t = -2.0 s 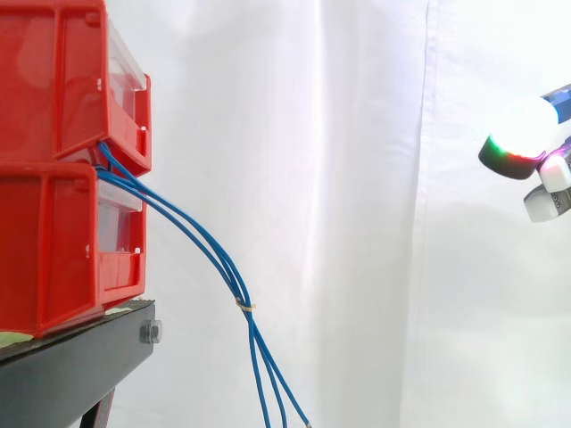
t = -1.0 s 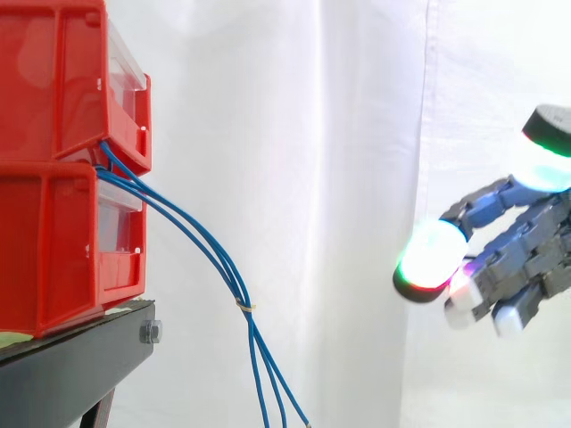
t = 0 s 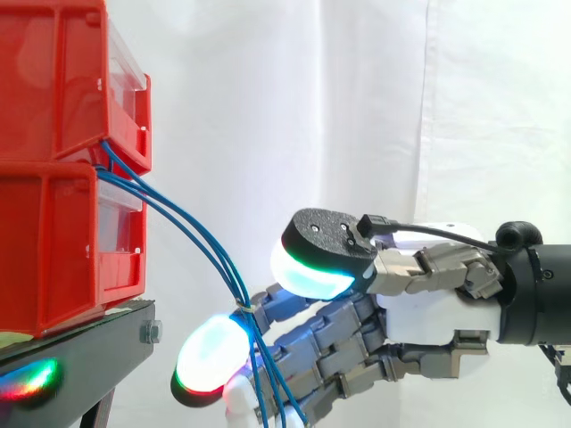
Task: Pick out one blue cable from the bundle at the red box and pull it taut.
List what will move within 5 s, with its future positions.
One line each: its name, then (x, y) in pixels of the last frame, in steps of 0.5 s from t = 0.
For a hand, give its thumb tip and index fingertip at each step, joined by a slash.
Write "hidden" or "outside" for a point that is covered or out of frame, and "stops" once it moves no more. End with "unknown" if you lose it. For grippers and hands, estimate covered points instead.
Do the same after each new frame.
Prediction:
blue cable bundle: (228, 269) (228, 269) (229, 269) (229, 269) (229, 269) (232, 270) (238, 270) (244, 271) (249, 272) (260, 273) (273, 276)
five-fingered robot hand: (287, 268)/(201, 370) (283, 260)/(175, 367) (285, 252)/(168, 363) (287, 250)/(177, 358) (287, 250)/(188, 354) (282, 254)/(200, 343) (275, 273)/(207, 342) (275, 276)/(216, 341) (275, 279)/(225, 340) (286, 283)/(246, 342) (303, 288)/(276, 345)

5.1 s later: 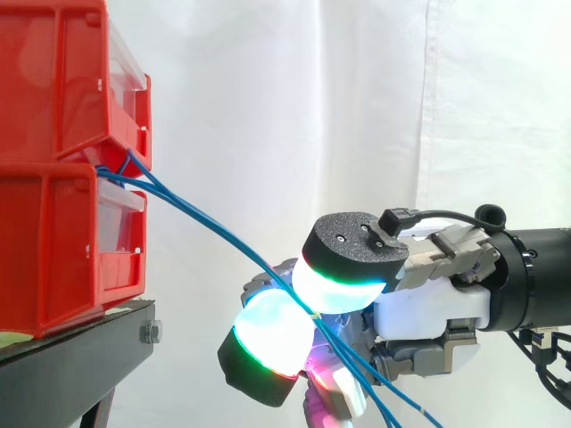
blue cable bundle: (276, 276) (284, 270) (290, 265) (292, 260) (301, 254) (304, 256) (300, 257) (300, 261) (299, 274) (297, 275) (297, 264)
five-fingered robot hand: (307, 289)/(282, 346) (321, 278)/(289, 340) (331, 272)/(295, 333) (330, 280)/(300, 317) (340, 271)/(303, 299) (342, 271)/(308, 302) (320, 253)/(296, 302) (313, 252)/(296, 306) (305, 260)/(294, 318) (307, 266)/(296, 322) (314, 260)/(300, 313)

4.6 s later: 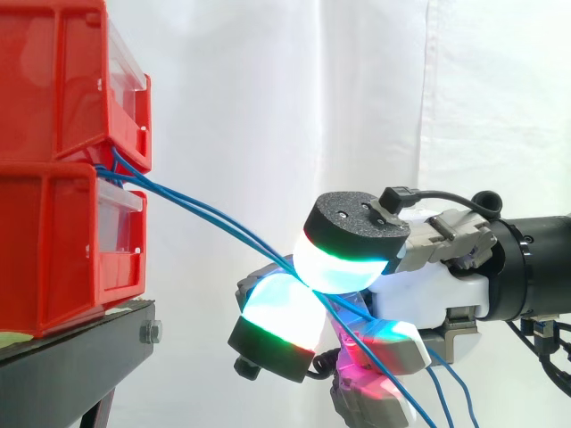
blue cable bundle: (296, 275) (297, 261) (298, 248) (296, 253) (293, 265) (293, 260) (295, 256) (300, 255) (307, 253) stops
five-fingered robot hand: (308, 267)/(297, 323) (315, 258)/(301, 311) (323, 249)/(305, 299) (311, 248)/(299, 303) (300, 256)/(289, 315) (299, 229)/(291, 315) (289, 223)/(288, 306) (292, 232)/(289, 296) (304, 229)/(292, 286) (304, 225)/(291, 282) (289, 223)/(289, 287)

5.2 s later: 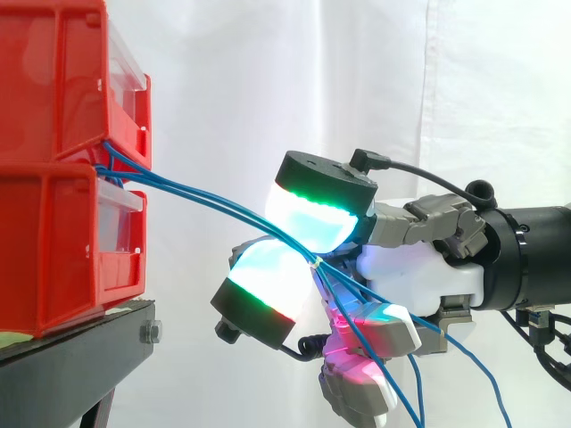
five-fingered robot hand: (281, 223)/(288, 290) (287, 197)/(286, 289) (296, 216)/(287, 289) (305, 235)/(287, 290) (301, 233)/(289, 288) (297, 230)/(290, 290) (289, 216)/(289, 291) (285, 219)/(286, 292) (297, 230)/(282, 286) (308, 233)/(281, 280) (300, 229)/(277, 283)

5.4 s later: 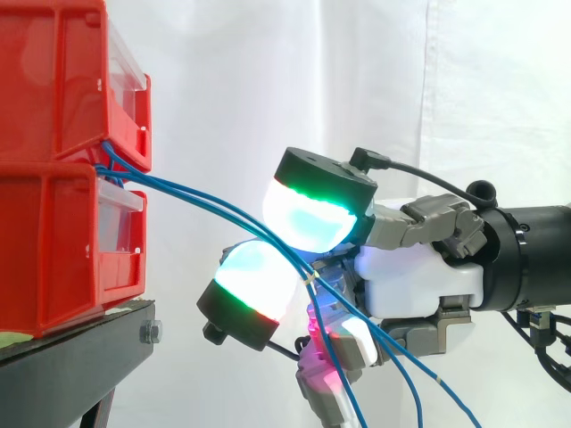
blue cable bundle: (298, 264) (298, 264) (300, 267) (306, 264) (311, 265) (312, 261) (308, 259) (308, 256) (308, 252) (310, 253) (310, 248)
five-fingered robot hand: (278, 219)/(271, 292) (287, 177)/(264, 304) (308, 251)/(285, 298) (308, 242)/(290, 295) (308, 241)/(292, 293) (308, 236)/(294, 291) (310, 238)/(294, 290) (319, 246)/(293, 291) (304, 220)/(292, 291) (291, 217)/(292, 289) (290, 207)/(290, 283)

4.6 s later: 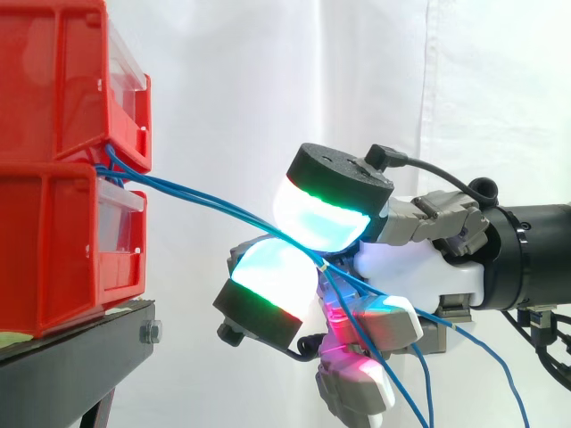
five-fingered robot hand: (288, 218)/(293, 289) (291, 204)/(290, 282) (290, 205)/(290, 283) (290, 215)/(290, 288) (291, 225)/(290, 293) (301, 241)/(291, 294) (317, 255)/(293, 291) (291, 205)/(293, 288) (282, 214)/(291, 286) stops

